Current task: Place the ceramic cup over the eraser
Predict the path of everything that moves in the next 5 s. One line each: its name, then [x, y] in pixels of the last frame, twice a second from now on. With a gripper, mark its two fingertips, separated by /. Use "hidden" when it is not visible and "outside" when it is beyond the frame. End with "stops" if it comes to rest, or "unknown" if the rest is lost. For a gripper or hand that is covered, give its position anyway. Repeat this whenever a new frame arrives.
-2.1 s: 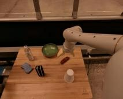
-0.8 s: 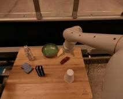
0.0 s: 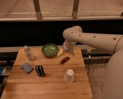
robot's right gripper: [59, 57]/[72, 56] [60, 56]/[73, 55] [64, 66]/[77, 64] [62, 71]/[76, 70] [62, 71]/[76, 70] [65, 72]/[79, 72] [64, 73]/[78, 73] [62, 74]/[76, 74] [63, 75]/[74, 75] [68, 75]/[71, 75] [69, 74]/[69, 74]

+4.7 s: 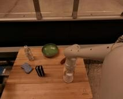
white ceramic cup: [69, 76] [68, 74] [67, 67] [62, 58] [52, 55] [46, 55] [46, 55] [46, 55] [44, 57] [40, 59] [39, 61]
robot's right gripper: [69, 74]/[70, 74] [69, 73]/[69, 73] [69, 66]/[70, 66] [63, 56]/[64, 56] [52, 53]/[53, 53] [47, 55]/[48, 54] [47, 55]/[48, 54] [46, 54]/[47, 53] [44, 54]/[45, 54] [41, 57]/[42, 56] [39, 60]/[39, 59]

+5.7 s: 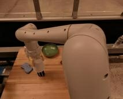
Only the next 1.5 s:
robot's right gripper: [39, 63]/[40, 62] [40, 64]/[40, 64] [39, 65]/[41, 63] [35, 68]/[45, 61]

